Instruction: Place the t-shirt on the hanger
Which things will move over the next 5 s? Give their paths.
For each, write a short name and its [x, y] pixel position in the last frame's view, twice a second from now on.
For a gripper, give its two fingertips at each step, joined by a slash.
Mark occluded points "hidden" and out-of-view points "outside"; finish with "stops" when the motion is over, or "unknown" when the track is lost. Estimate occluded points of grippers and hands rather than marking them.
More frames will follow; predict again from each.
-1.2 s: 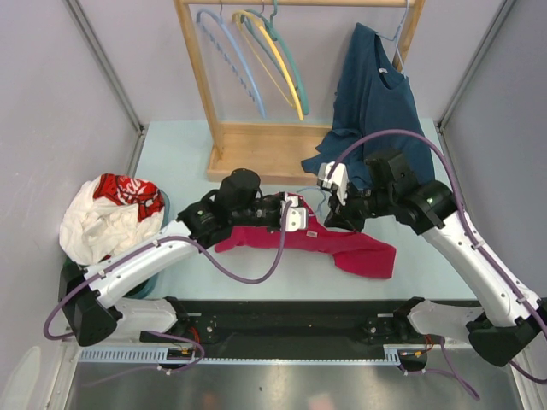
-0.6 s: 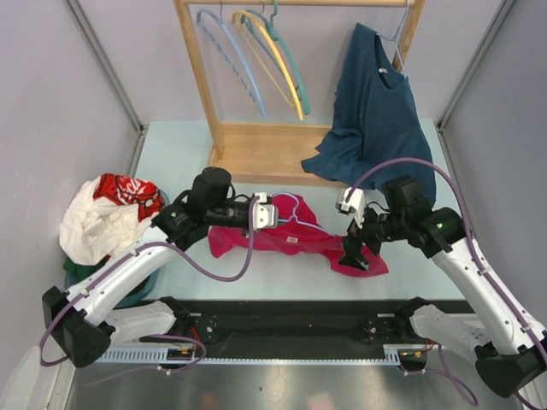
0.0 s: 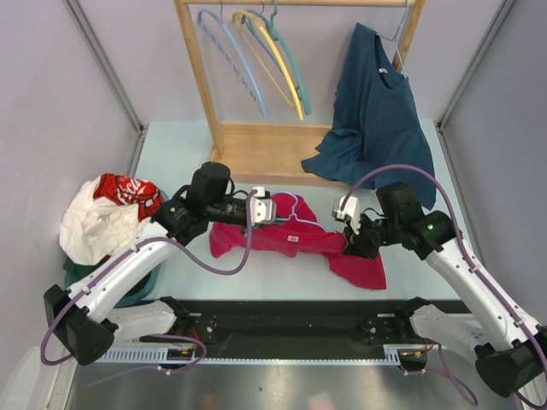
red t-shirt: [299, 237] [309, 229] [335, 191] [339, 143] [330, 127] [331, 130] [329, 133] [332, 131] [335, 130] [337, 130] [340, 129]
light blue wire hanger: [294, 220] [311, 190] [347, 135] [360, 65] [363, 40] [361, 42] stops
dark blue t-shirt: [376, 121] [376, 121] [376, 121] [380, 121] [382, 121] [384, 120] [385, 120] stops
robot's left gripper: [285, 222]/[285, 222] [275, 190]/[279, 223] [261, 188]/[269, 221] [258, 196]/[267, 228] [256, 199]/[265, 231] [252, 201]/[262, 232] [239, 200]/[254, 224] [222, 197]/[241, 216] [221, 197]/[240, 214] [217, 194]/[238, 210] [216, 194]/[237, 211]
robot's right gripper: [343, 252]/[343, 250] [357, 240]/[357, 240] [378, 208]/[378, 208] [380, 122]/[380, 122] [374, 109]/[374, 109] [361, 115]/[372, 110] [365, 140]/[394, 127] [352, 174]/[379, 157] [303, 210]/[317, 187] [266, 207]/[279, 186] [282, 189]/[282, 189]

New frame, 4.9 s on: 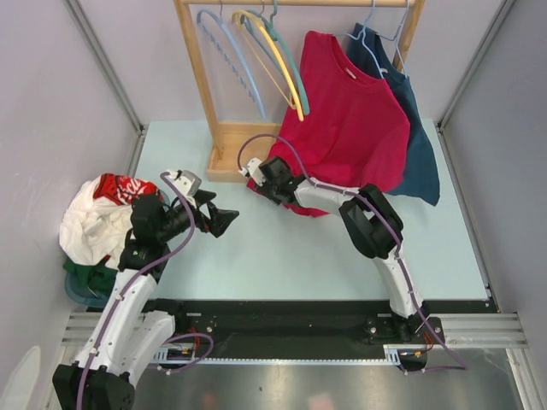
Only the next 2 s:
red t-shirt: [338, 130] [345, 126] [353, 114] [349, 108] [348, 109]
yellow plastic hanger: [271, 60] [268, 60] [254, 62] [259, 62] [262, 63]
robot's right gripper: [275, 195]/[280, 188] [304, 159]/[304, 159] [336, 114]/[336, 114] [298, 178]/[311, 154] [331, 196]/[348, 170]

